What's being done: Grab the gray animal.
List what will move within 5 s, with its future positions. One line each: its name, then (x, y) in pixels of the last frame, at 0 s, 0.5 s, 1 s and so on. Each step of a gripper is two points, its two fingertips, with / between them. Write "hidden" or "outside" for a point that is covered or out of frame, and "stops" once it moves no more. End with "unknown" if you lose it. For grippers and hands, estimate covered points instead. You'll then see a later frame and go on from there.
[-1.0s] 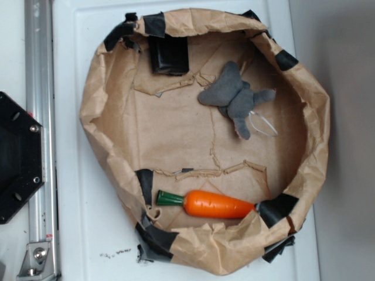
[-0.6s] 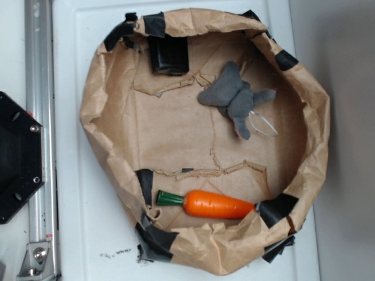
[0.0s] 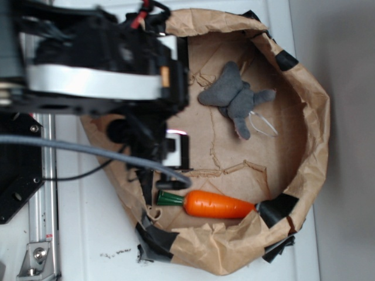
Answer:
gray plush animal: (235, 98) (235, 98) hidden (244, 97) (238, 103) (239, 105) (239, 106) (239, 106) (239, 106) (230, 106) (217, 112)
robot's right gripper: (175, 62)/(180, 133) (238, 101)/(220, 153) (267, 71)/(244, 120) (241, 54)/(219, 107) (228, 45)/(209, 95) (225, 72)/(216, 121) (218, 73)/(215, 128) (219, 79)/(235, 131) (227, 69)/(254, 111) (229, 75)/(242, 109) (216, 91)/(228, 135)

